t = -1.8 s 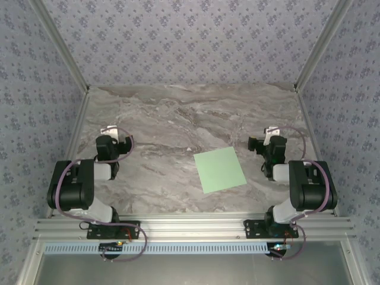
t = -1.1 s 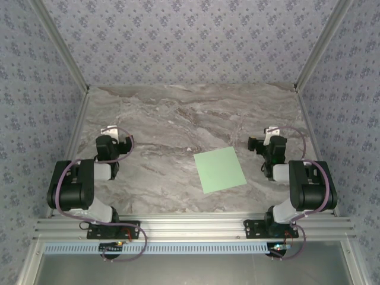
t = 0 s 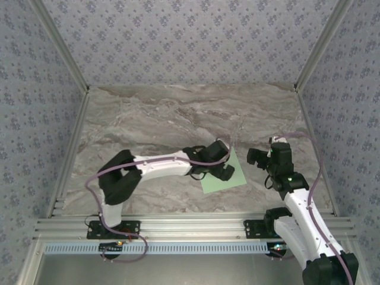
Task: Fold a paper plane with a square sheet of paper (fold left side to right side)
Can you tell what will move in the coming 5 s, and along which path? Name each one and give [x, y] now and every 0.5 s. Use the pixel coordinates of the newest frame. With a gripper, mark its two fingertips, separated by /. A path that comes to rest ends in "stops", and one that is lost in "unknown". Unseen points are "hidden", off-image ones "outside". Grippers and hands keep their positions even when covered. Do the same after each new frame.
light green paper sheet: [220, 170] [220, 170] [207, 159] [206, 157] [205, 155] [205, 155] [204, 155] [201, 152] [205, 140] [198, 137] [194, 140]
robot's left gripper: [210, 160]/[228, 170] [207, 166]/[225, 176] [196, 153]/[211, 163] [190, 152]/[206, 160] [188, 165]/[203, 165] [188, 165]/[202, 164] [189, 165]/[201, 164] [168, 153]/[180, 149] [164, 137]/[172, 135] [172, 132]/[177, 133] [180, 132]/[180, 132]
robot's right gripper: [252, 151]/[274, 156] [253, 152]/[274, 157] [251, 152]/[273, 157] [233, 151]/[253, 154] [208, 138]/[227, 139] [204, 141]/[223, 142] [202, 151]/[214, 150] [201, 153]/[206, 153] [199, 135]/[202, 135] [191, 134]/[193, 133] [195, 133]/[199, 132]

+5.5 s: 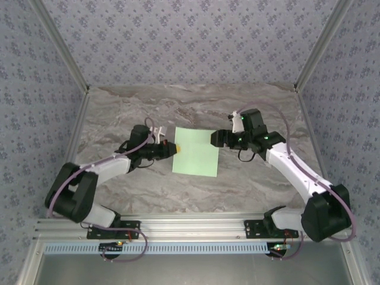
light green paper sheet: [196, 151] [192, 158] [200, 159] stops
robot's left gripper: [179, 149]/[179, 149] [177, 155]/[177, 154] [189, 150]/[196, 148] [200, 154]/[204, 153] [201, 153]/[203, 152] [191, 153]/[199, 152] [190, 158]/[199, 157] stops
robot's right gripper: [210, 140]/[223, 142] [204, 162]/[208, 162] [204, 162]/[208, 163] [208, 147]/[214, 149] [204, 149]/[208, 152] [209, 153]/[209, 153] [209, 155]/[210, 156] [213, 147]/[220, 149] [216, 148]/[224, 149] [216, 149]/[224, 150] [213, 151]/[220, 152]

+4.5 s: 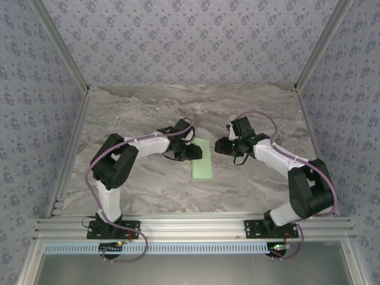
robot's left gripper: [191, 159]/[200, 158] [191, 160]/[200, 158] [191, 160]/[200, 158] [191, 160]/[200, 158] [188, 157]/[198, 156] [200, 152]/[204, 151] [196, 162]/[200, 162] [187, 160]/[191, 160] [198, 157]/[201, 156] [198, 161]/[201, 160] [198, 161]/[201, 160]
robot's right gripper: [216, 149]/[224, 150] [213, 151]/[221, 152] [210, 161]/[210, 161] [209, 162]/[210, 162] [209, 163]/[210, 163] [209, 163]/[210, 163] [210, 163]/[210, 163] [209, 163]/[210, 163] [209, 163]/[209, 163] [208, 159]/[208, 159] [201, 148]/[202, 148]

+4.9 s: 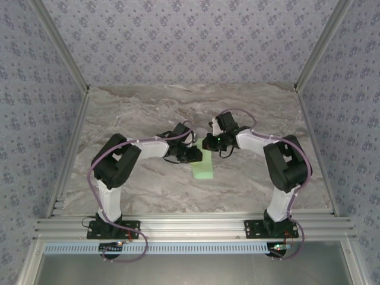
robot's left gripper: [198, 161]/[201, 160] [197, 165]/[200, 165] [197, 180]/[200, 180] [192, 169]/[195, 169] [199, 164]/[201, 164] [198, 165]/[201, 164] [198, 164]/[201, 164] [198, 162]/[201, 162] [196, 158]/[199, 158] [195, 153]/[198, 153] [190, 139]/[192, 139]
robot's right gripper: [202, 147]/[203, 147] [202, 151]/[202, 151] [202, 152]/[202, 152] [202, 152]/[202, 152] [202, 151]/[202, 152] [203, 141]/[206, 141] [208, 171]/[210, 171] [210, 176]/[212, 176] stops

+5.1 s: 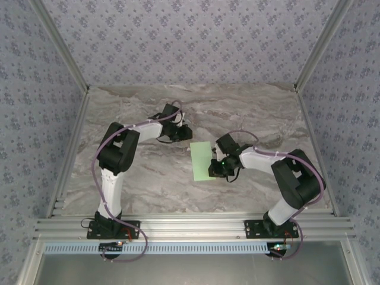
robot's left gripper: [189, 138]/[191, 137] [184, 134]/[188, 133] [198, 151]/[202, 150] [197, 151]/[201, 150] [198, 151]/[201, 150] [198, 151]/[201, 150] [197, 150]/[202, 150] [187, 143]/[196, 144] [192, 169]/[202, 174] [202, 171]/[214, 182] [202, 169]/[213, 180]
robot's right gripper: [210, 176]/[212, 176] [209, 170]/[216, 170] [217, 167]/[229, 169] [212, 168]/[221, 172] [208, 171]/[217, 175] [206, 171]/[214, 175] [204, 167]/[212, 171] [203, 160]/[210, 163] [200, 153]/[206, 156] stops

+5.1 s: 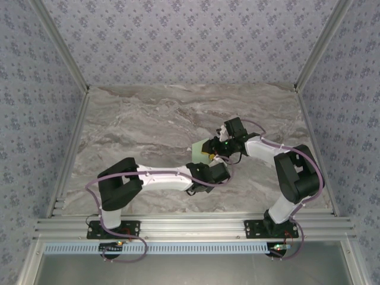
robot's left gripper: [202, 170]/[211, 179] [204, 174]/[206, 175] [202, 173]/[202, 173] [196, 167]/[196, 167] stops
robot's right gripper: [201, 152]/[206, 157] [201, 154]/[207, 158] [202, 149]/[209, 154] [212, 155]/[217, 158] [211, 174]/[213, 175] [211, 176]/[213, 177] [211, 176]/[213, 177] [211, 177]/[213, 177] [211, 177]/[213, 177] [211, 177]/[213, 177] [206, 165]/[208, 166]

